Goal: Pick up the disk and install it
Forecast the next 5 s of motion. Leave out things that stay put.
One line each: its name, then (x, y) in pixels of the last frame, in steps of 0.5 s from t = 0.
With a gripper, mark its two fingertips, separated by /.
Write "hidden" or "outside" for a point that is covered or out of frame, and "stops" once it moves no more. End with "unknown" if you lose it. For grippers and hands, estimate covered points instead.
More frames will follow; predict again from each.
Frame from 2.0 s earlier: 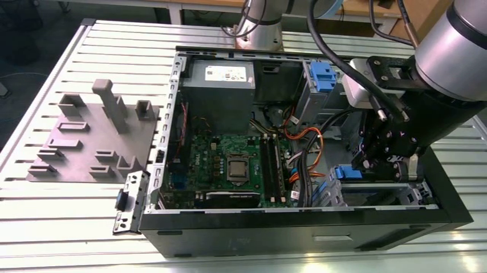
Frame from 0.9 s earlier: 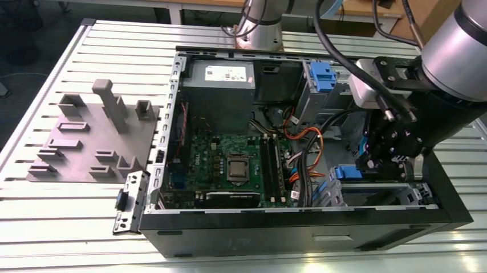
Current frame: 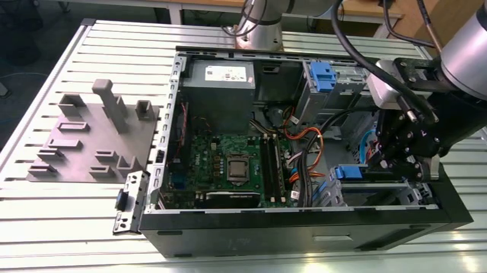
gripper: (377, 165)/(377, 166) (380, 162)/(380, 162) (384, 162)/(385, 162) (391, 161)/(391, 162) (393, 159)/(393, 159) (395, 158)/(395, 159) (399, 158)/(399, 158) (399, 158)/(399, 158) (399, 158)/(399, 158) (400, 158)/(400, 158) (405, 156)/(405, 156)

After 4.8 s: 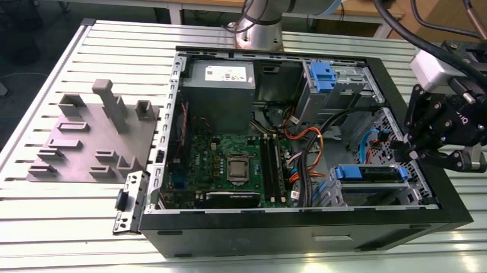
gripper: (403, 157)/(403, 158) (404, 152)/(404, 152) (400, 145)/(400, 145) (399, 142)/(399, 142) (398, 141)/(398, 141) (398, 141)/(398, 141) (399, 141)/(399, 141) (398, 138)/(402, 145) (398, 138)/(402, 145) (397, 134)/(403, 149) (395, 132)/(402, 147)

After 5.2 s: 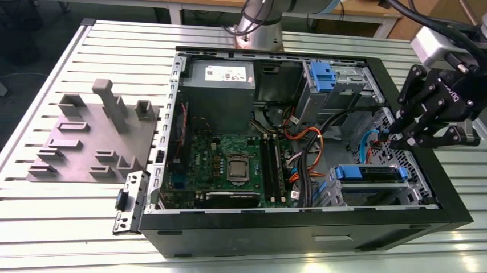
gripper: (395, 132)/(401, 146) (393, 134)/(400, 149) (393, 138)/(400, 152) (393, 139)/(399, 152) (395, 144)/(397, 148) (391, 144)/(392, 147) (391, 145)/(392, 148) (389, 146)/(390, 149) (388, 147)/(390, 150) (390, 149)/(391, 153) (391, 155)/(393, 158)

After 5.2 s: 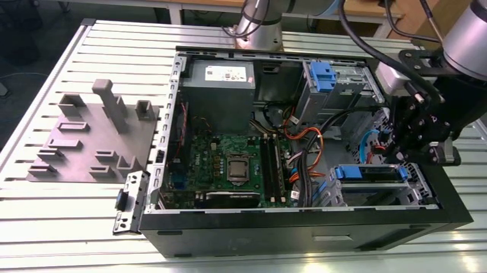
gripper: (392, 157)/(393, 160) (391, 159)/(392, 162) (390, 159)/(392, 163) (387, 160)/(389, 164) (385, 161)/(386, 165) stops

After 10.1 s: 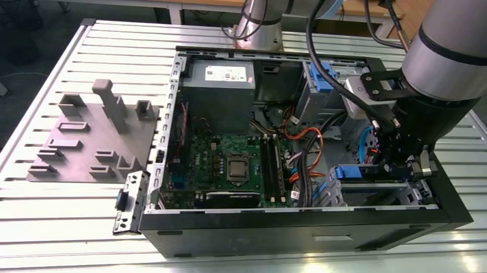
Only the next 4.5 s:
gripper: (381, 163)/(385, 171) (384, 160)/(388, 168) (384, 159)/(388, 166) (385, 162)/(385, 163) (385, 162)/(385, 163) (385, 162)/(385, 163) (385, 162)/(385, 163) (388, 159)/(388, 160) (388, 159)/(388, 159) (391, 156)/(391, 157)

